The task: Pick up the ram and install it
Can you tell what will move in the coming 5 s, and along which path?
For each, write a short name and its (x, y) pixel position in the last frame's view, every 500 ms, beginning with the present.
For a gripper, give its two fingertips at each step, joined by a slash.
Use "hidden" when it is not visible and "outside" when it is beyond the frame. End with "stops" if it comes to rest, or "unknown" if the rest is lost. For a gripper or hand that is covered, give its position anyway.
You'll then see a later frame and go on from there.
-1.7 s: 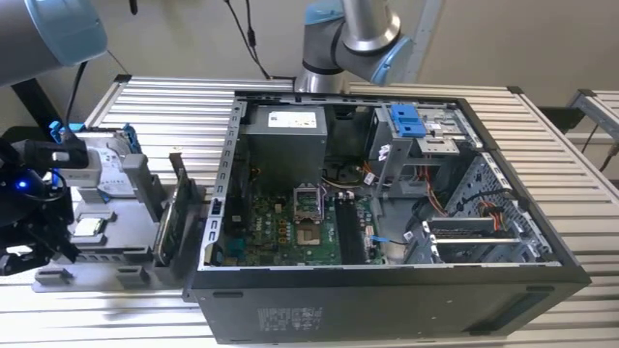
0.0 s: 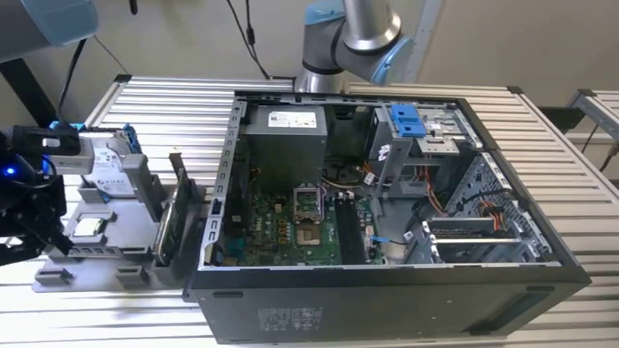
RAM stick: (66, 250) (64, 247) (63, 244) (61, 242) (59, 239) (57, 236) (55, 233) (53, 230) (52, 229) (50, 226) (48, 223)
gripper: (67, 252)/(65, 255) (64, 249)/(63, 252) (61, 246)/(60, 249) (59, 243)/(57, 246) (55, 240)/(54, 243) (53, 237)/(51, 240) (50, 234)/(49, 237) (48, 232)/(46, 235) (46, 230)/(44, 233) (44, 227)/(42, 230) (42, 225)/(40, 228)

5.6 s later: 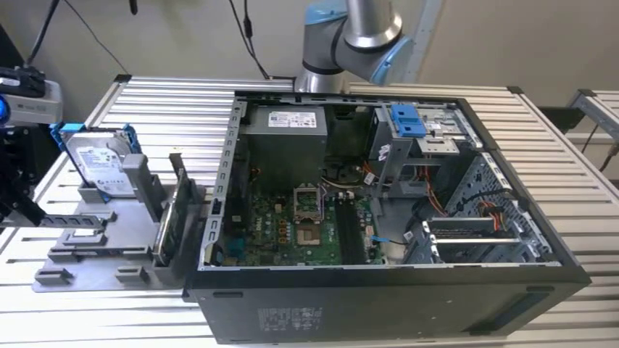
RAM stick: (45, 220) (44, 219) (42, 217) (40, 216) (37, 213) (34, 209) (30, 204) (26, 199) (22, 194) (16, 188) (11, 181)
gripper: (39, 222)/(37, 225) (37, 220)/(35, 223) (36, 219)/(34, 222) (34, 217)/(32, 220) (31, 214)/(29, 217) (28, 210)/(26, 213) (23, 206)/(21, 209) (18, 200)/(16, 204) (14, 195)/(11, 199) (8, 189)/(5, 193) (2, 183)/outside

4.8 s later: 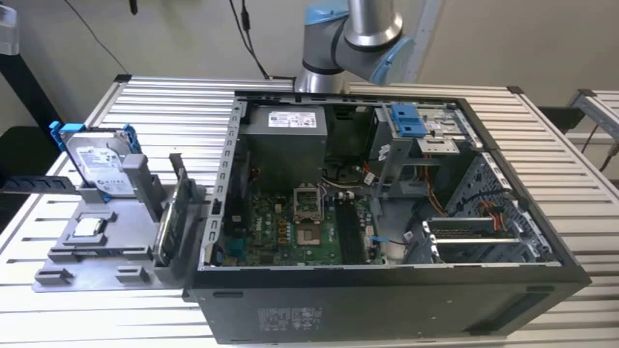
RAM stick: (13, 184) (8, 178) (4, 172) (2, 168) (1, 164) (0, 162) (3, 162) (10, 162) (19, 162) (27, 162) (35, 162)
gripper: (4, 185)/(1, 188) outside outside outside outside outside outside outside (9, 163)/(7, 166) (19, 163)/(16, 166) (26, 163)/(24, 166)

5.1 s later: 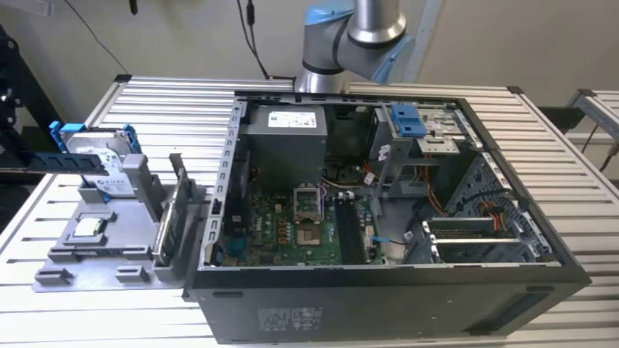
RAM stick: (37, 162) (44, 162) (53, 162) (62, 162) (71, 162) (79, 162) (86, 162) (94, 162) (103, 162) (110, 162) (121, 162)
gripper: (28, 163)/(25, 166) (35, 163)/(32, 166) (43, 163)/(40, 166) (53, 163)/(51, 166) (63, 163)/(61, 166) (73, 163)/(71, 166) (81, 163)/(79, 166) (90, 163)/(89, 166) (99, 163)/(97, 166) (107, 163)/(106, 166) (116, 163)/(115, 166)

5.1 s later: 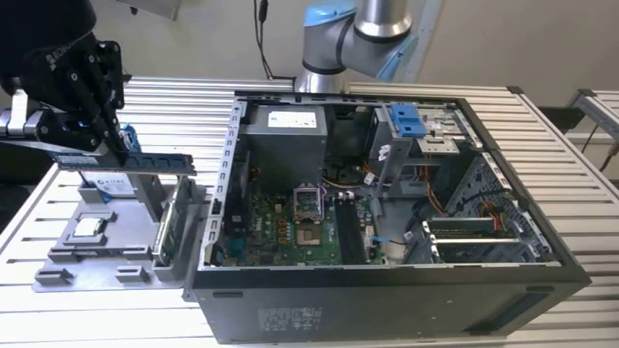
RAM stick: (123, 162) (132, 162) (141, 162) (147, 162) (154, 162) (162, 161) (170, 161) (181, 161) (192, 162) (207, 162) (219, 162)
gripper: (118, 163)/(117, 166) (128, 163)/(127, 166) (137, 163)/(136, 166) (144, 163)/(143, 166) (152, 162)/(151, 166) (161, 162)/(159, 165) (169, 162)/(168, 165) (180, 162)/(179, 165) (192, 162)/(191, 165) (203, 162)/(202, 165) (216, 162)/(215, 165)

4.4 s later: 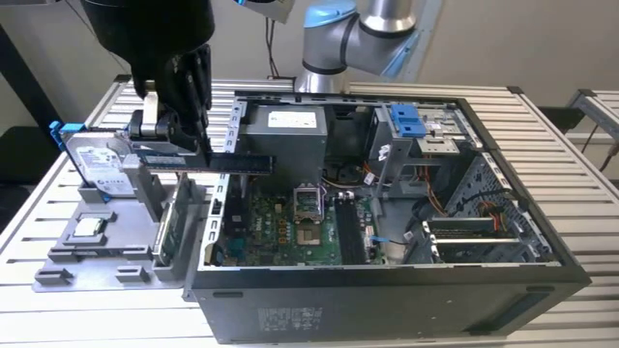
RAM stick: (205, 162) (217, 162) (228, 161) (239, 161) (246, 161) (253, 161) (262, 161) (273, 161) (281, 161) (289, 161) (297, 161)
gripper: (201, 162)/(200, 165) (213, 162)/(213, 165) (225, 162)/(224, 165) (234, 162)/(233, 165) (240, 162)/(240, 165) (247, 162)/(247, 165) (257, 162)/(257, 165) (268, 162)/(268, 165) (277, 162)/(277, 165) (284, 162)/(284, 165) (290, 162)/(290, 165)

